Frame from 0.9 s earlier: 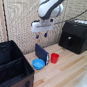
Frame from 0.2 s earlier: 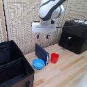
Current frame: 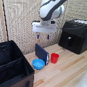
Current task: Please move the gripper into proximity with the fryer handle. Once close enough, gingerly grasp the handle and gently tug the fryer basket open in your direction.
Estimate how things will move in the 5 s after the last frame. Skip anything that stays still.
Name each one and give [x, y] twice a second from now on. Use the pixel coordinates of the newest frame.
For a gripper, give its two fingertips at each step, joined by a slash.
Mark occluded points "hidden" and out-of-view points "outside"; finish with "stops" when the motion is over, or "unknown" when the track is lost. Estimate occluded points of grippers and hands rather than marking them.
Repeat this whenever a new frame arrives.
gripper: [48, 38]/[39, 38] [50, 37]/[42, 36] [51, 37]/[44, 36] [54, 36]/[47, 35] [58, 37]/[51, 35] [63, 38]/[57, 36] [68, 38]/[62, 36] [71, 39]/[66, 37] [74, 41]/[68, 39] [72, 41]/[66, 39] [71, 41]/[68, 40]

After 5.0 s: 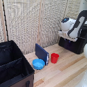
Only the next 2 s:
black air fryer basket: [72, 41] [71, 42] [69, 43] [66, 45] [65, 46]
gripper: [71, 41]/[68, 40] [69, 42]/[66, 41] [66, 43]/[63, 42] [63, 46]/[60, 45] [61, 49]/[58, 48]

